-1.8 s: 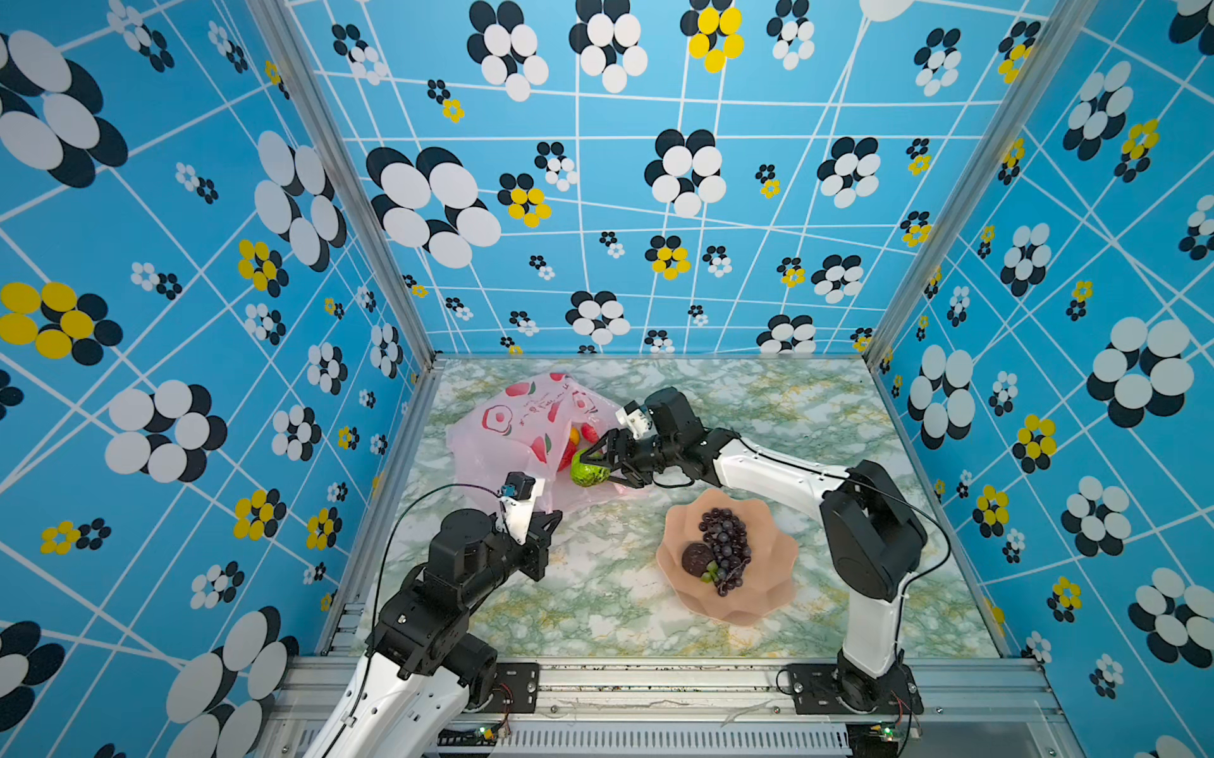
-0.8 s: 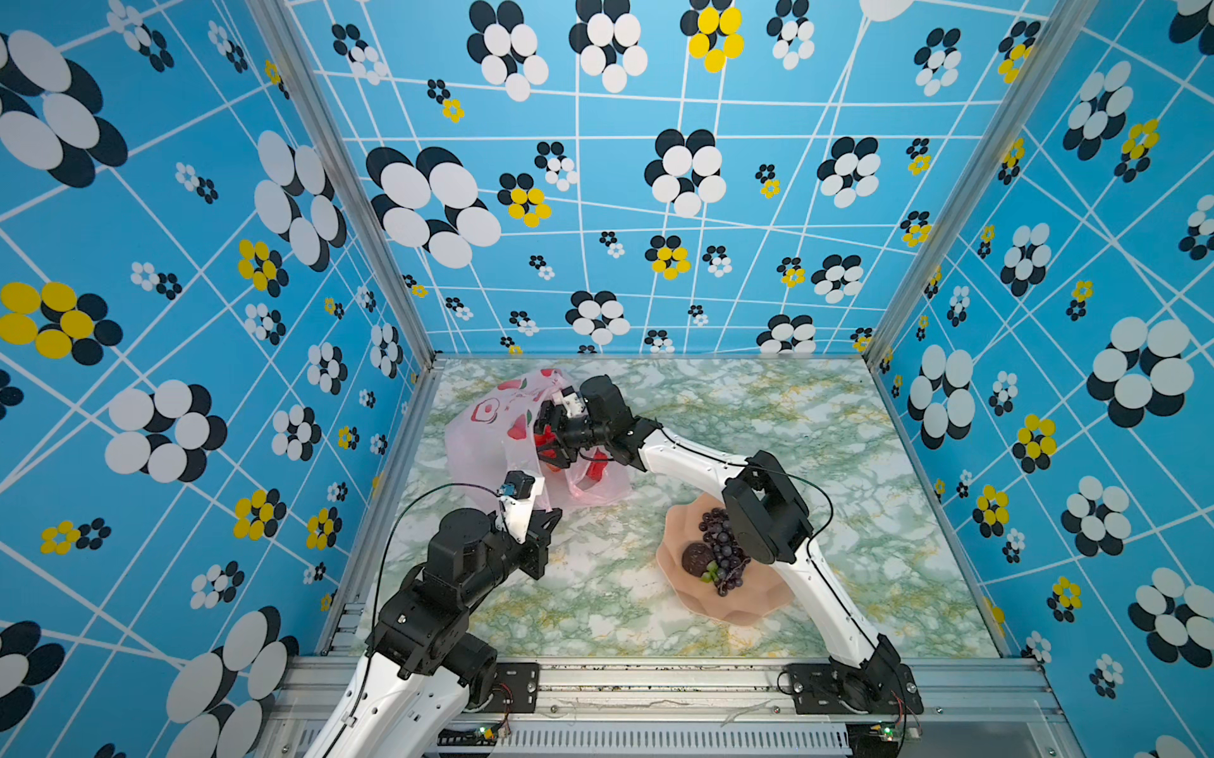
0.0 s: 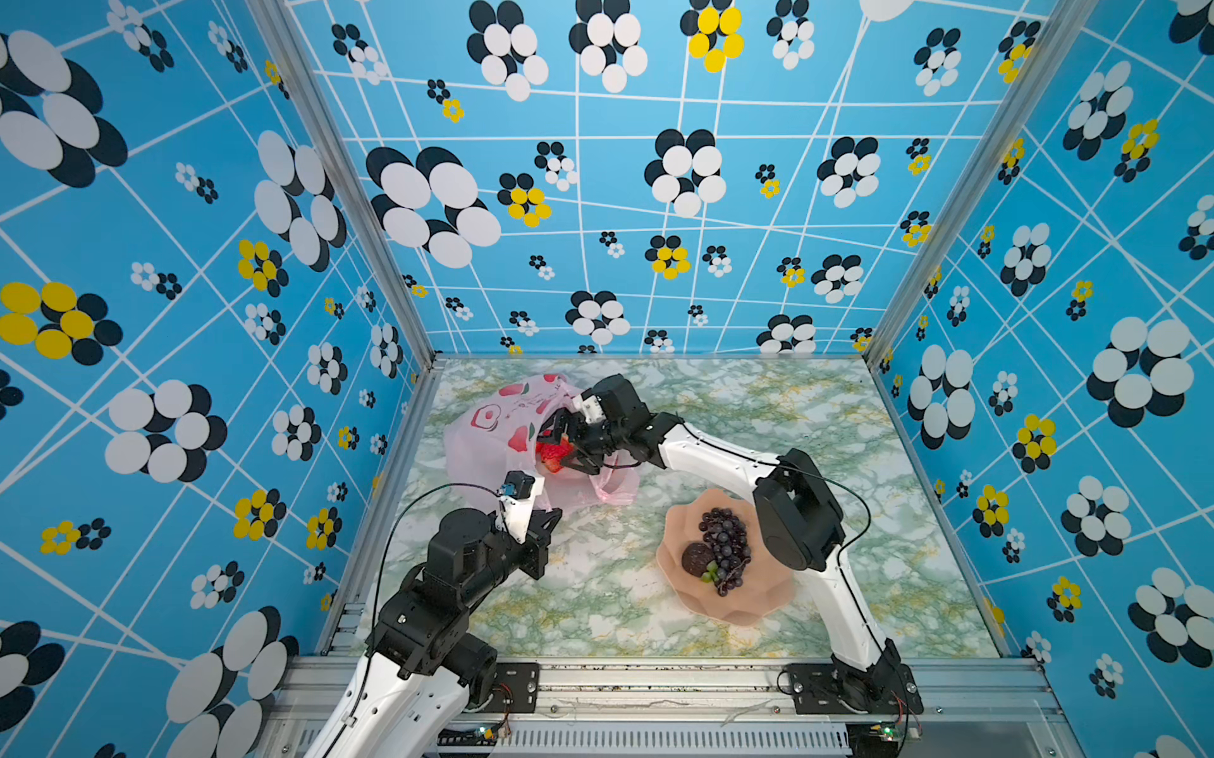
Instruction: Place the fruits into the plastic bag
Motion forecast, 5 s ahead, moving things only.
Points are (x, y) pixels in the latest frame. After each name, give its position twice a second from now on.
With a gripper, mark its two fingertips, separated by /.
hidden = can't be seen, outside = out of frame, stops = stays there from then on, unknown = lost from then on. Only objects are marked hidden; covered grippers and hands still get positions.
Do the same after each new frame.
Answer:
dark mangosteen with green leaves: (698, 561) (698, 561) (698, 561) (698, 561) (698, 561) (698, 561) (698, 561) (698, 561) (698, 560) (698, 542) (709, 506)
robot's right gripper: (532, 436)/(560, 460) (592, 418)/(626, 433) (679, 446)/(718, 422) (719, 548)/(727, 490) (717, 573)/(708, 520) (701, 574)/(693, 529) (697, 573)/(693, 535) (698, 576)/(695, 541) (696, 573)/(695, 546) (695, 547)/(700, 522) (703, 508)/(717, 501)

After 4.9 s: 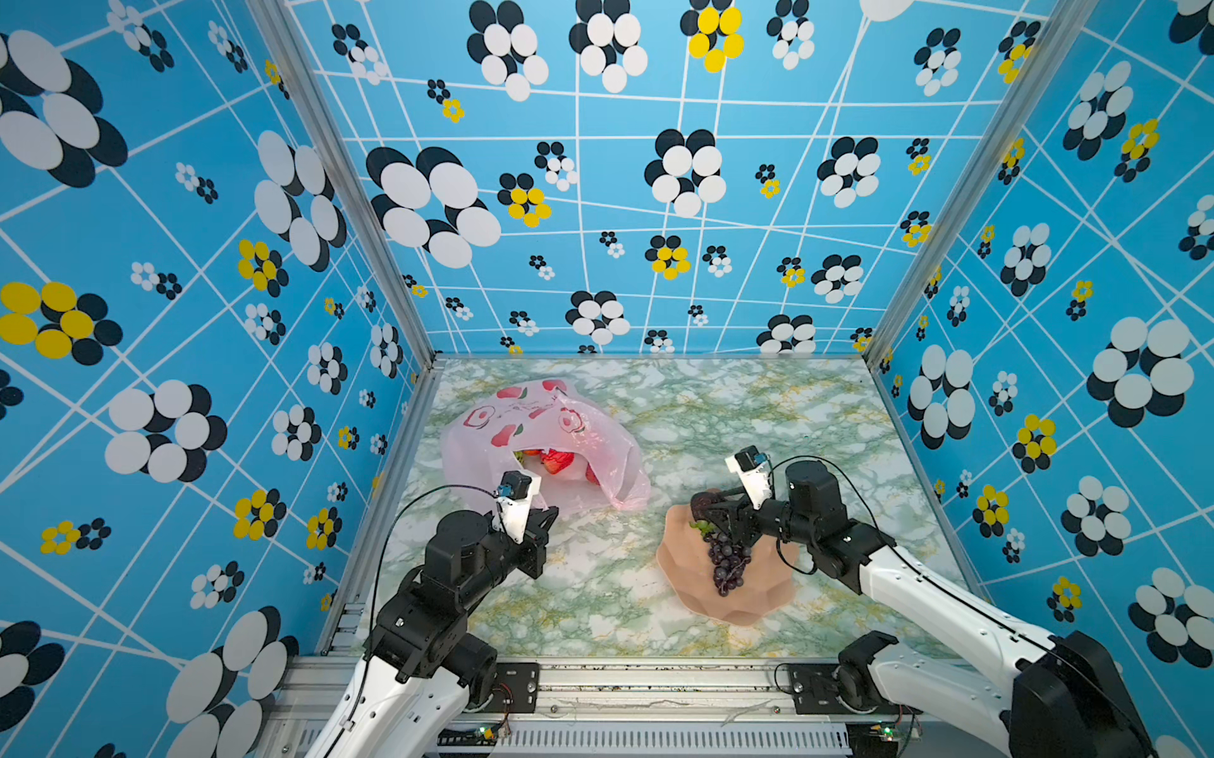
dark mangosteen with green leaves: (706, 510) (721, 491) (740, 481) (735, 487) (725, 489) (707, 483) (644, 468) (550, 451) (537, 458) (531, 462) (530, 466)
robot's right gripper: (701, 510)/(715, 498) (727, 485)/(735, 490) (751, 475)/(755, 485) (747, 480)/(751, 490) (741, 486)/(746, 496) (729, 487)/(734, 497) (644, 440)/(650, 448) (558, 441)/(564, 448) (533, 428)/(542, 437) (540, 419)/(551, 425) (650, 374)/(672, 386)

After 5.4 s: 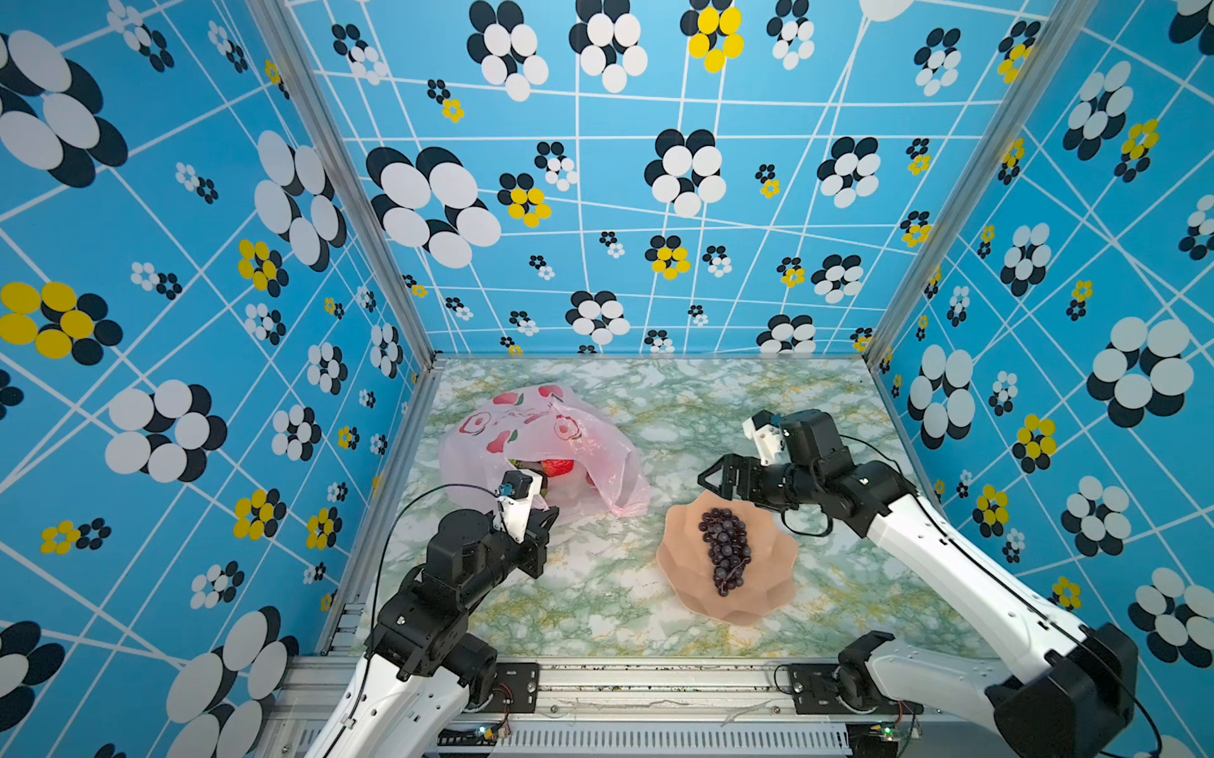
bunch of purple grapes: (725, 550) (725, 550) (725, 550) (726, 550) (728, 548) (719, 550) (731, 522) (720, 493) (653, 475) (586, 478) (569, 478)
robot's right gripper: (700, 480)/(736, 491) (718, 538)/(766, 539) (713, 542)/(760, 539) (704, 543)/(750, 540) (705, 545)/(740, 542) (707, 540)/(725, 541) (718, 510)/(733, 511) (728, 491)/(742, 490) (643, 465)/(652, 465) (568, 477)/(576, 479) (556, 486)/(565, 489)

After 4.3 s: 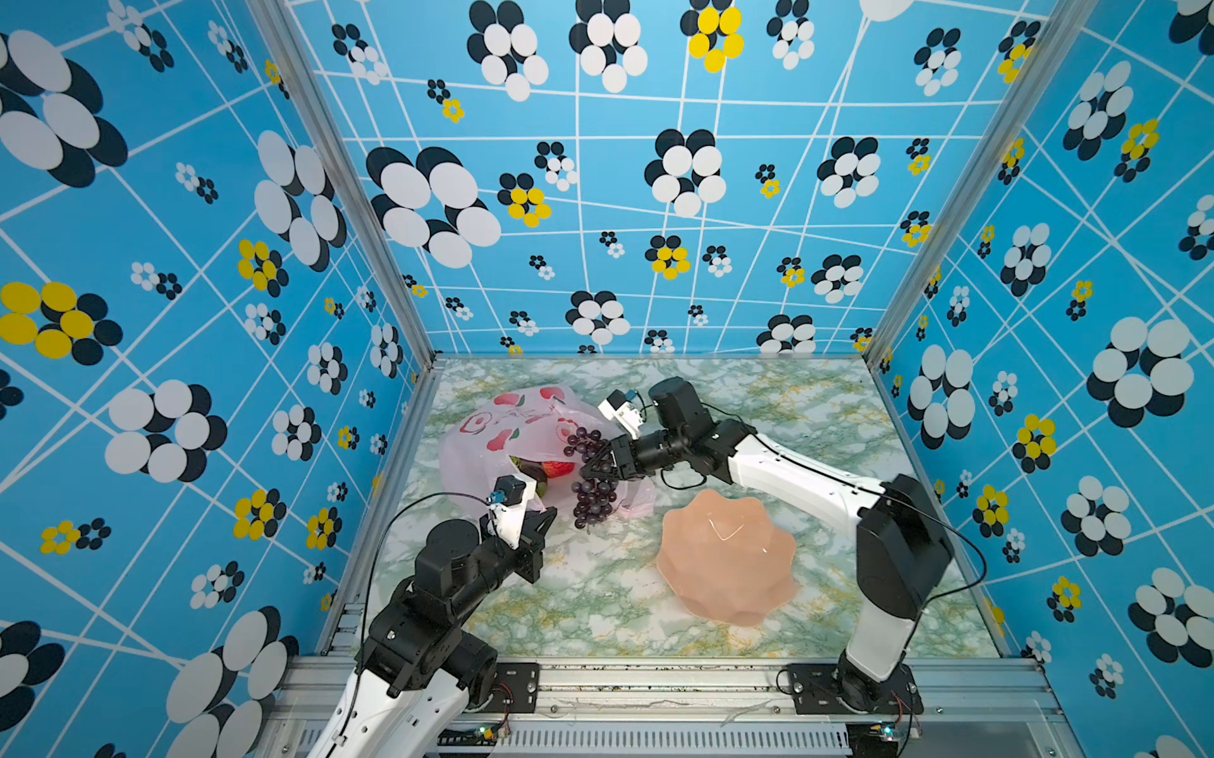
bunch of purple grapes: (594, 476) (573, 480) (567, 468) (564, 452) (561, 436) (576, 478) (573, 481) (573, 481) (571, 481) (571, 481) hidden
robot's left gripper: (557, 513)/(557, 513) (562, 516)/(562, 516) (583, 530)/(584, 531) (588, 536)/(588, 536) (571, 525)/(571, 525) stops
robot's right gripper: (583, 472)/(591, 472) (563, 479)/(571, 482) (547, 492)/(558, 496) (568, 421)/(578, 430) (536, 424)/(567, 439) (548, 419)/(581, 425) (600, 442)/(632, 436) (582, 490)/(607, 482) (570, 488)/(592, 481) (578, 498)/(597, 489) (585, 497)/(586, 496)

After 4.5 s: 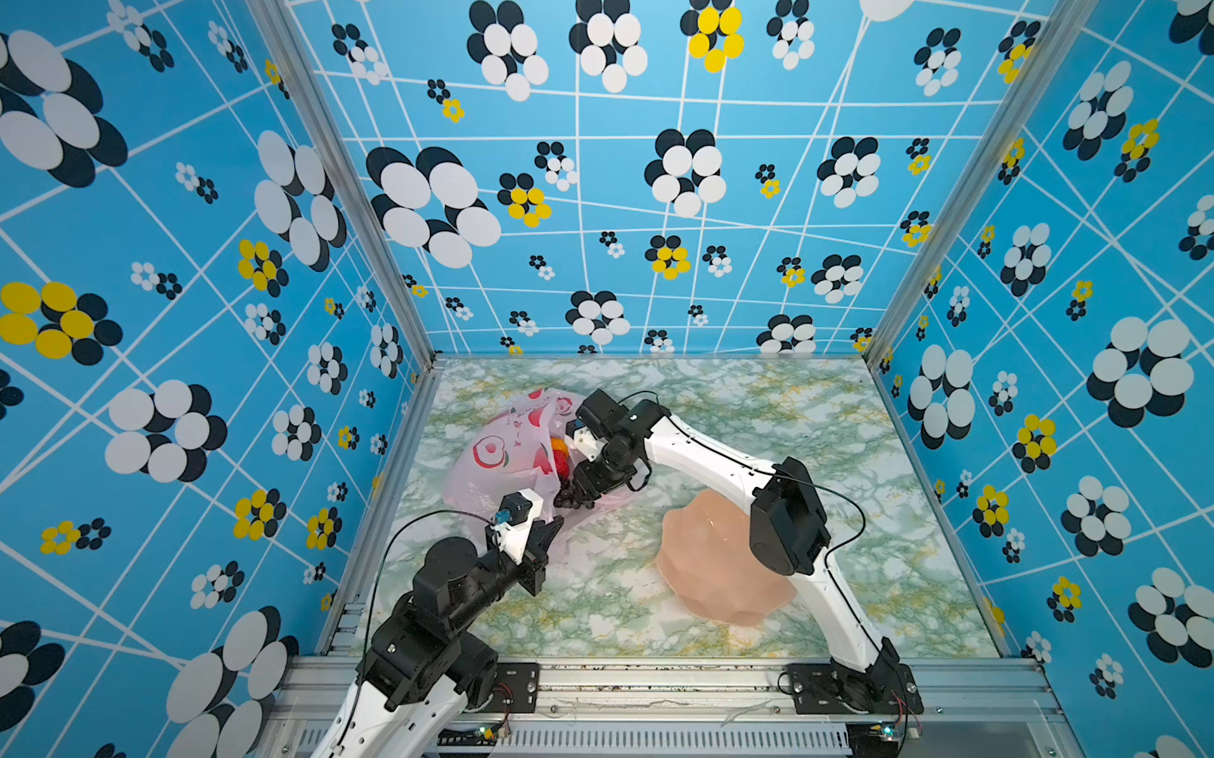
pink plastic bag: (537, 460) (551, 441) (565, 421) (586, 402) (635, 385) (634, 417) (666, 406) (664, 434) stops
bunch of purple grapes: (571, 481) hidden hidden hidden hidden hidden hidden (615, 476) stops
red fruit: (558, 462) (574, 462) (590, 461) (610, 458) (645, 445) (618, 479) (671, 466) hidden hidden hidden hidden
robot's left gripper: (564, 522)/(564, 522) (563, 523)/(564, 523) (530, 419)/(530, 419) (500, 338)/(500, 338) (540, 285)/(540, 285) (580, 310)/(580, 310) (574, 321)/(590, 308) (562, 326)/(594, 308) (544, 338)/(583, 329) (505, 376)/(553, 375) (480, 407)/(533, 408)
robot's right gripper: (578, 498)/(597, 489) (585, 497)/(586, 496) (594, 320)/(595, 320) (636, 274)/(636, 274) (722, 271)/(723, 271) (741, 325)/(741, 325) (754, 302)/(760, 306) (747, 300)/(771, 314) (759, 318)/(790, 332) (787, 357)/(821, 364) (820, 384)/(864, 393)

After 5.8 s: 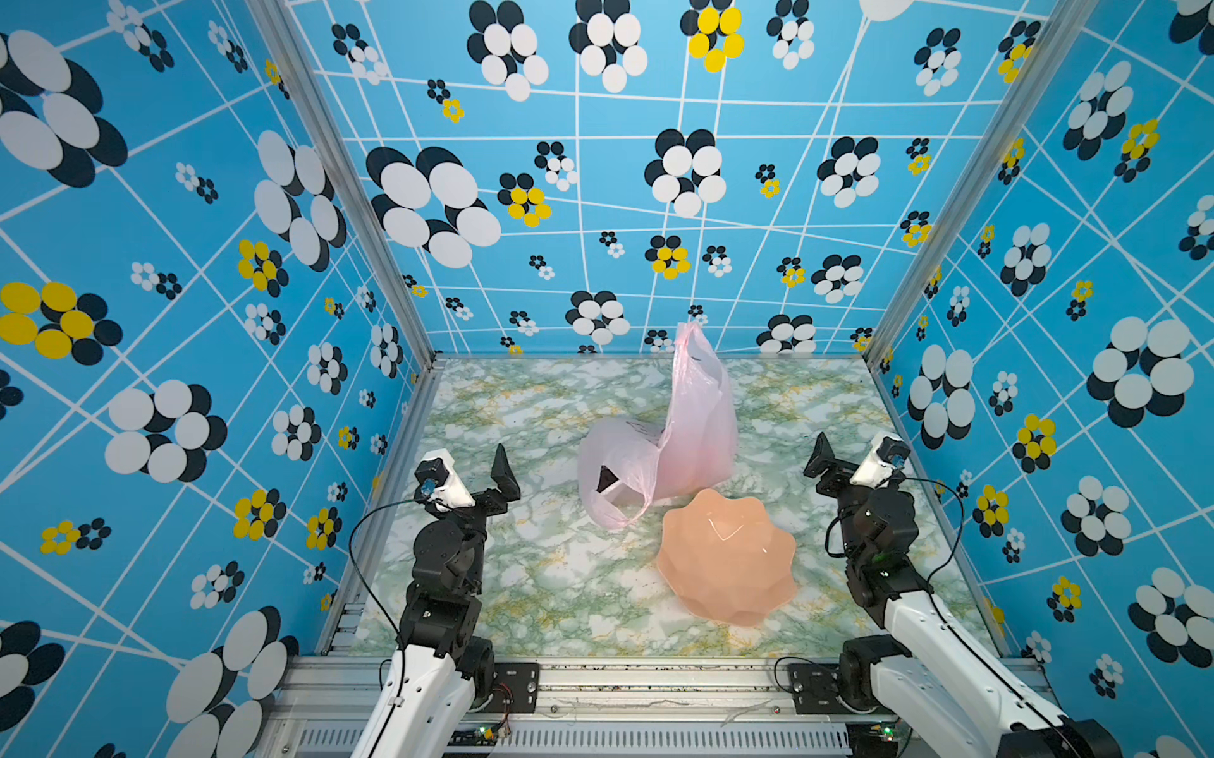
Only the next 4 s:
robot's left gripper: (445, 457)/(500, 447) (438, 466)/(492, 454) (433, 471)/(487, 456) (437, 471)/(489, 457) (461, 468)/(510, 462) (474, 460)/(520, 457) (482, 457)/(526, 457) stops
robot's right gripper: (822, 435)/(873, 450) (814, 452)/(865, 466) (803, 458)/(853, 469) (798, 460)/(846, 469) stops

